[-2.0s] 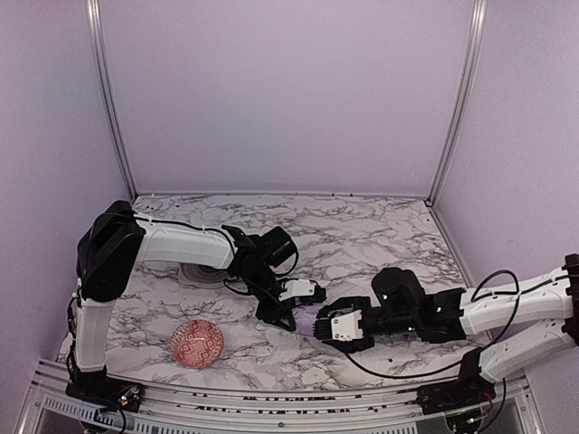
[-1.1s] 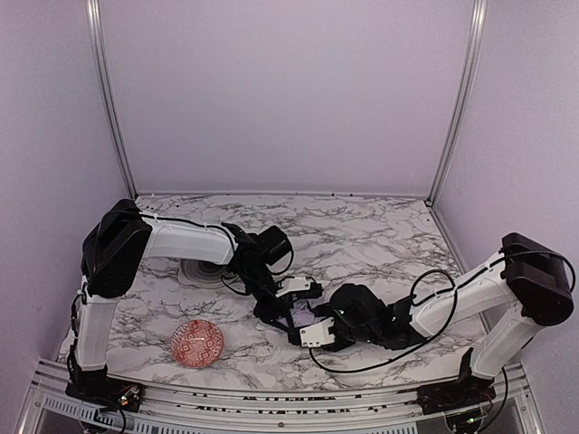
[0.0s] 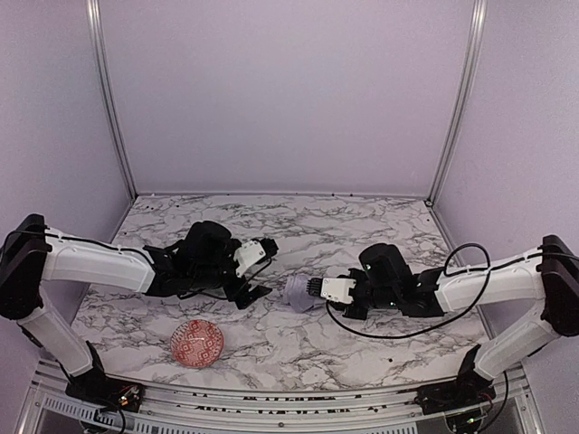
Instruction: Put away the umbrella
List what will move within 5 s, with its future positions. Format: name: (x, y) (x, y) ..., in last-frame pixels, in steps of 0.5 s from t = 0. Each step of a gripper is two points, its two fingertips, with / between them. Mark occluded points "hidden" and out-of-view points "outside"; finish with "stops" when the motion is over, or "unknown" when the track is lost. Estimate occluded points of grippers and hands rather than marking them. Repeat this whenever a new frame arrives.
lavender folding umbrella: (331, 292) (328, 258) (324, 224) (328, 230) (330, 235) (340, 264) (337, 293) (318, 305) (306, 313) (306, 314) (309, 324)
robot's left gripper: (253, 257)/(270, 291) (269, 256)/(281, 285) (297, 256)/(306, 279) (291, 272)/(291, 272) (280, 281)/(280, 281) (301, 274)/(301, 274) (309, 274)/(309, 274) (293, 287)/(293, 287) (288, 298)/(288, 298) (290, 308)/(290, 308) (294, 316)/(294, 316)
robot's right gripper: (326, 299)/(328, 287) (322, 238)/(327, 226) (319, 230)/(324, 219) (326, 241)/(330, 230) (332, 242)/(336, 232) (344, 264)/(342, 250) (325, 315)/(319, 302) (309, 322)/(306, 310) (301, 322)/(299, 310) (306, 325)/(306, 309) (313, 323)/(317, 294)

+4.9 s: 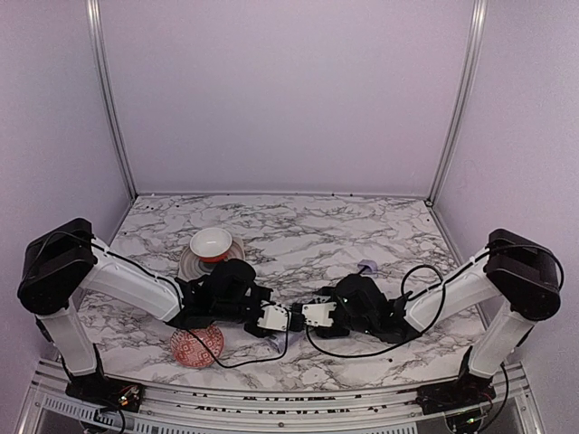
lavender folding umbrella: (309, 321) (309, 334) (309, 338) (306, 333) (303, 328) (299, 325) (299, 325) (299, 325) (300, 324) (304, 321) (310, 326)
robot's left gripper: (294, 314)/(294, 314) (296, 318)/(296, 318) (298, 318)/(297, 321) (291, 278)/(293, 307) (272, 259)/(281, 284) (271, 317)/(276, 354) (263, 308)/(270, 350) (274, 316)/(278, 354) (278, 323)/(279, 337) (280, 327)/(280, 335) (281, 330)/(281, 338)
robot's right gripper: (312, 321)/(315, 295) (314, 339)/(315, 300) (314, 344)/(310, 313) (313, 336)/(312, 325) (312, 331)/(311, 321) (307, 329)/(307, 320) (307, 329)/(307, 320) (307, 328)/(307, 319) (305, 334)/(306, 307) (322, 346)/(321, 305) (338, 249)/(361, 226)

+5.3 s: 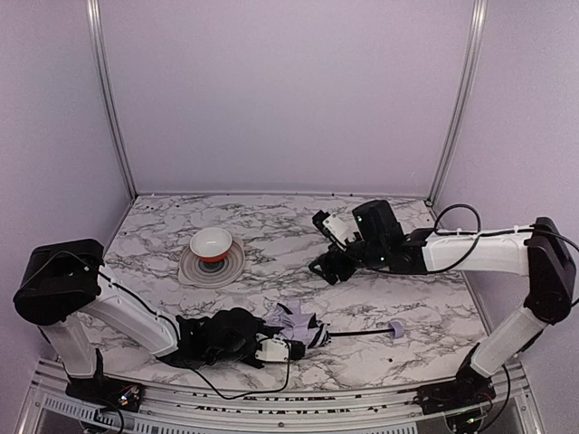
lavender folding umbrella: (311, 330) (315, 333) (315, 334) (315, 332) (313, 332) (312, 331) (303, 313) (294, 279) (296, 233) (313, 198) (324, 179)
robot's left gripper: (282, 333)/(281, 342) (285, 333)/(284, 342) (285, 334)/(283, 343) (284, 331)/(282, 339) (282, 331)/(281, 339) (280, 329)/(279, 338) (276, 321)/(276, 330) (258, 283)/(260, 291) (266, 231)/(269, 240) (279, 187)/(283, 197) (281, 186)/(284, 197)
robot's right gripper: (311, 267)/(329, 250) (303, 306)/(313, 295) (306, 324)/(306, 324) (303, 278)/(303, 278) (310, 278)/(312, 276) (320, 315)/(332, 298) (322, 323)/(332, 299) (328, 277)/(345, 250) (321, 270)/(333, 243) (311, 257)/(325, 223) (303, 250)/(307, 230)

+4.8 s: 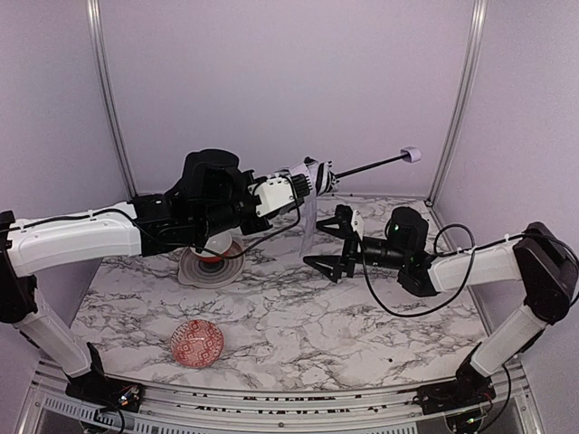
lavender folding umbrella: (322, 179) (326, 179) (326, 178) (320, 198) (318, 217) (316, 231) (311, 242) (318, 261) (324, 273) (318, 266) (296, 213)
robot's left gripper: (279, 186)/(283, 197) (282, 184)/(285, 195) (283, 183)/(286, 194) (289, 211)/(291, 222) (282, 224)/(281, 235) (272, 233)/(271, 244) (263, 244)/(261, 254) (282, 261)/(278, 272) (287, 269)/(285, 279) (276, 266)/(274, 276) (255, 220)/(259, 229)
robot's right gripper: (305, 258)/(314, 226) (303, 255)/(304, 243) (306, 252)/(306, 252) (305, 202)/(305, 202) (315, 181)/(315, 181) (331, 198)/(331, 198) (338, 216)/(338, 216) (328, 213)/(328, 213) (305, 230)/(305, 230) (306, 229)/(306, 229) (333, 228)/(333, 228)

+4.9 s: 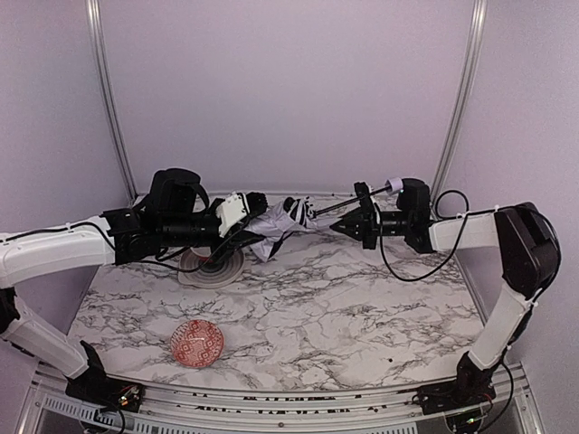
lavender folding umbrella: (299, 217) (275, 185) (301, 168) (316, 185) (322, 245) (327, 306) (328, 309) (328, 307) (323, 307) (316, 308) (313, 310)
robot's left gripper: (259, 225)/(262, 235) (242, 199)/(248, 206) (269, 164)/(274, 169) (277, 196)/(277, 203) (292, 258)/(289, 267) (290, 300)/(289, 308) (298, 304)/(298, 312) (297, 304)/(296, 312) (292, 296)/(293, 315) (282, 293)/(284, 316) (277, 287)/(279, 325)
robot's right gripper: (331, 225)/(331, 225) (295, 259)/(295, 259) (281, 258)/(281, 258) (292, 194)/(292, 194) (300, 209)/(300, 209) (296, 269)/(296, 269) (307, 282)/(307, 282) (302, 289)/(302, 289) (293, 299)/(293, 299) (287, 304)/(287, 304) (287, 308)/(287, 308)

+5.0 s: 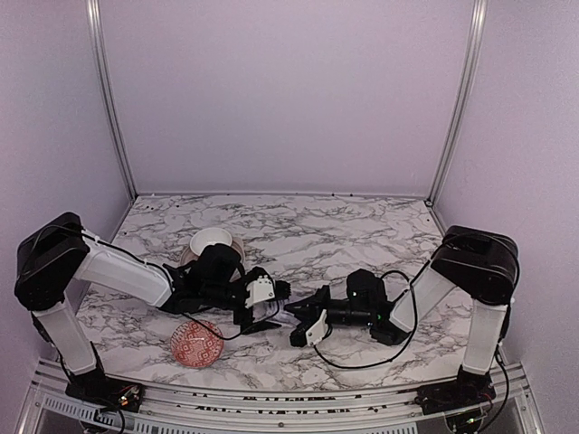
lavender folding umbrella: (313, 310) (313, 310) (313, 310) (313, 310) (316, 308) (317, 306) (317, 301) (316, 288) (315, 272) (315, 266) (315, 264)
robot's left gripper: (278, 287)/(279, 326) (287, 290)/(282, 329) (288, 288)/(282, 326) (294, 293)/(285, 328) (297, 300)/(291, 317) (296, 298)/(292, 314) (291, 290)/(290, 305) (286, 282)/(286, 295) (284, 268)/(288, 279) (286, 263)/(290, 273) (288, 263)/(292, 272)
robot's right gripper: (287, 308)/(287, 308) (287, 308)/(287, 308) (287, 308)/(287, 308) (287, 308)/(287, 308) (288, 307)/(288, 307) (291, 306)/(289, 294) (308, 317)/(306, 297) (310, 284)/(321, 258) (309, 261)/(316, 257) (298, 275)/(303, 277) (299, 282)/(299, 282)

